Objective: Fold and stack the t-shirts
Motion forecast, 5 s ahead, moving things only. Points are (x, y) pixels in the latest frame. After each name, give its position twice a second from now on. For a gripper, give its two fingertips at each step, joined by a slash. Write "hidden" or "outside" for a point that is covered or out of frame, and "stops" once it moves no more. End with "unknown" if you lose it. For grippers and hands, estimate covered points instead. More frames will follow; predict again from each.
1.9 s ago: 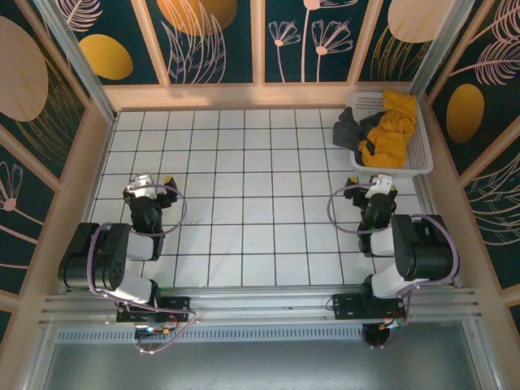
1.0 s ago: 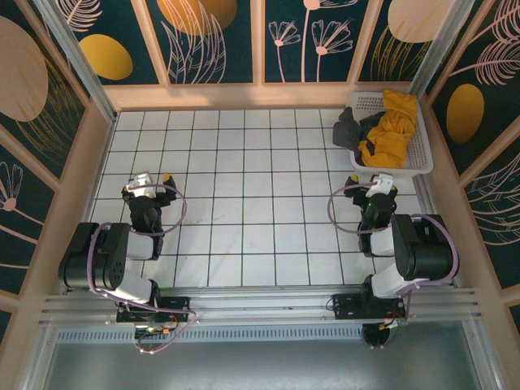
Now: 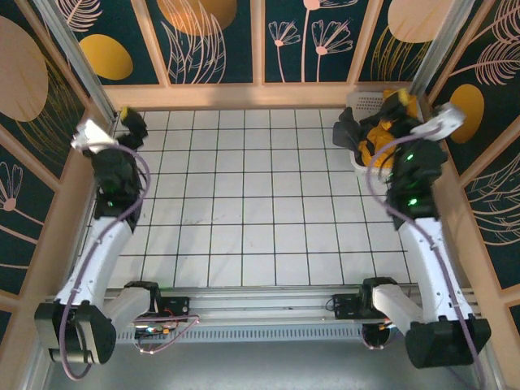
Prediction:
orange t-shirt: (391, 132) (390, 132) (390, 132) (394, 115) (337, 121) (291, 145) (287, 155) (288, 150) (266, 150) (230, 163) (222, 163)
robot's left gripper: (96, 129)/(124, 110) (185, 117)/(202, 103) (233, 125)/(243, 119) (230, 126)/(238, 122) (201, 126)/(211, 119) (158, 140)/(175, 126) (201, 198)/(219, 186) (234, 191)/(234, 191) (174, 118)/(174, 118) (174, 172)/(174, 172) (172, 173)/(172, 172)
robot's right gripper: (402, 93)/(433, 111) (398, 116)/(416, 135) (394, 134)/(395, 135) (421, 89)/(422, 89) (317, 39)/(317, 40) (196, 138)/(210, 137) (294, 137)/(309, 143) (338, 145)/(352, 154) (343, 153)/(356, 164) (304, 169)/(319, 177) (289, 164)/(303, 168)

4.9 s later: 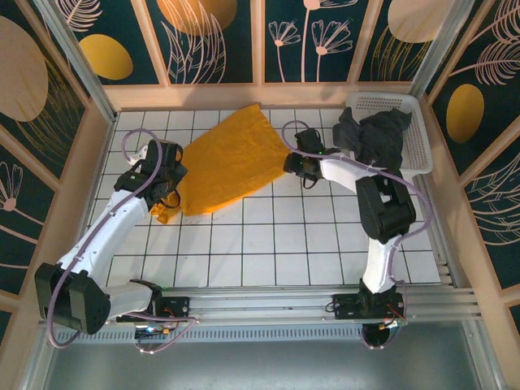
orange t-shirt: (223, 164) (221, 159) (220, 153) (217, 157) (225, 168) (237, 180) (236, 180) (236, 180) (230, 181) stops
robot's left gripper: (172, 172)/(173, 172) (170, 177)/(170, 176) (153, 139)/(153, 139) (102, 122)/(102, 121) (111, 113)/(111, 113) (155, 139)/(168, 121) (156, 207)/(166, 194) (157, 215)/(163, 207) (145, 203)/(145, 203) (149, 200)/(149, 200) (151, 196)/(151, 196)
robot's right gripper: (290, 166)/(305, 171) (288, 162)/(294, 163) (305, 120)/(305, 120) (337, 97)/(337, 97) (345, 97)/(346, 97) (311, 116)/(322, 124) (301, 147)/(314, 152) (304, 163)/(317, 169) (322, 177)/(334, 183) (316, 199)/(329, 203) (320, 195)/(320, 195)

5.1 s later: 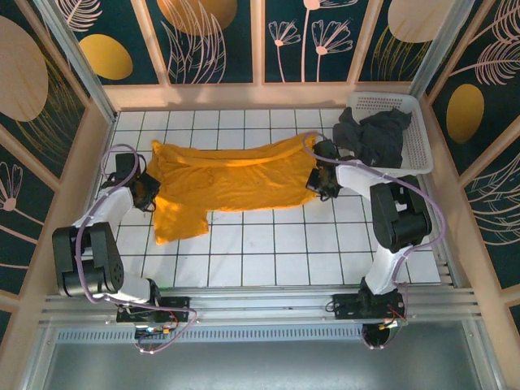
orange t-shirt: (226, 181) (215, 128) (213, 140) (216, 119) (226, 117) (228, 143) (227, 163) stops
robot's left gripper: (152, 192)/(152, 192) (117, 104)/(117, 104) (75, 95)/(75, 95) (127, 87)/(127, 87) (89, 87)/(89, 87) (141, 213)/(149, 197) (168, 240)/(177, 226) (183, 247)/(193, 237) (177, 235)/(177, 235) (170, 229)/(170, 229) (170, 229)/(170, 229)
robot's right gripper: (318, 189)/(318, 189) (328, 94)/(328, 95) (357, 86)/(357, 87) (321, 75)/(321, 75) (354, 85)/(354, 85) (336, 179)/(349, 192) (324, 183)/(338, 192) (321, 175)/(334, 184) (324, 177)/(337, 185) (322, 184)/(333, 189) (325, 183)/(333, 186)

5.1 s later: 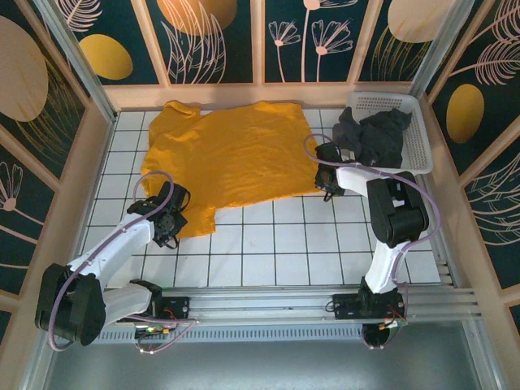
orange t-shirt: (227, 162) (227, 168) (231, 179) (234, 181) (235, 175) (236, 169) stops
robot's left gripper: (170, 229)/(170, 229) (164, 229)/(164, 229) (157, 245)/(157, 245) (165, 221)/(165, 221) (161, 189)/(161, 189) (160, 173)/(160, 173) (162, 167)/(162, 167) (157, 163)/(171, 156) (138, 216)/(149, 205) (149, 210)/(152, 205) (146, 204)/(146, 204)
robot's right gripper: (326, 184)/(331, 186) (328, 197)/(328, 197) (330, 229)/(331, 229) (327, 217)/(328, 217) (330, 193)/(330, 193) (328, 184)/(328, 184) (325, 178)/(325, 178) (320, 171)/(334, 177) (324, 191)/(339, 198) (322, 198)/(333, 204) (330, 199)/(330, 200)

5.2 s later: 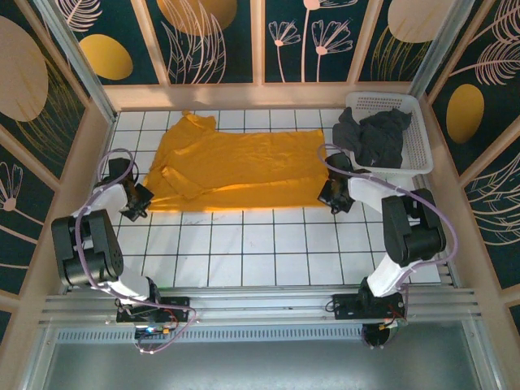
orange t-shirt: (236, 170) (237, 199) (237, 199) (237, 199) (237, 199) (237, 199) (237, 199) (237, 199) (235, 201) (224, 209) (221, 211)
robot's left gripper: (143, 206)/(143, 206) (143, 243)/(145, 240) (145, 221)/(154, 206) (184, 241)/(191, 228) (191, 228)/(191, 228) (208, 203)/(208, 203) (211, 204)/(214, 203) (186, 194)/(198, 185) (174, 216)/(180, 210) (151, 227)/(158, 221) (145, 172)/(153, 163)
robot's right gripper: (331, 202)/(331, 203) (339, 233)/(340, 234) (308, 204)/(319, 209) (274, 200)/(284, 203) (274, 200)/(283, 202) (276, 200)/(284, 202) (279, 201)/(287, 204) (301, 212)/(310, 216) (309, 224)/(316, 226) (292, 242)/(300, 243) (292, 192)/(302, 195)

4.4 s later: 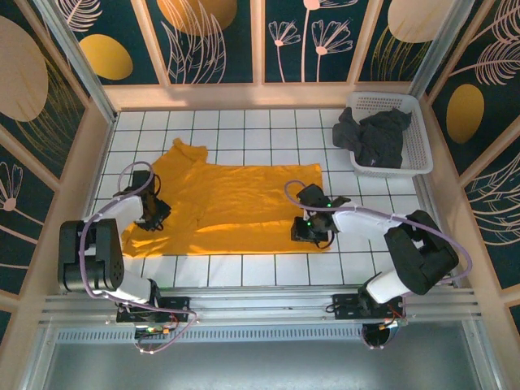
orange t-shirt: (224, 208) (222, 211) (219, 213) (218, 214) (218, 214) (218, 214) (218, 214) (218, 214) (218, 214) (218, 214) (218, 222)
robot's left gripper: (156, 223)/(163, 217) (143, 191)/(151, 181) (158, 150)/(164, 143) (161, 153)/(166, 147) (164, 149)/(166, 147) (165, 150)/(165, 150) (165, 147)/(165, 147) (166, 147)/(166, 147) (166, 147)/(166, 147) (166, 147)/(166, 147) (149, 176)/(149, 176)
robot's right gripper: (296, 238)/(303, 239) (289, 210)/(300, 212) (293, 169)/(303, 173) (293, 169)/(303, 173) (293, 171)/(303, 174) (300, 169)/(310, 173) (307, 168)/(317, 172) (308, 169)/(315, 171) (308, 167)/(313, 168) stops

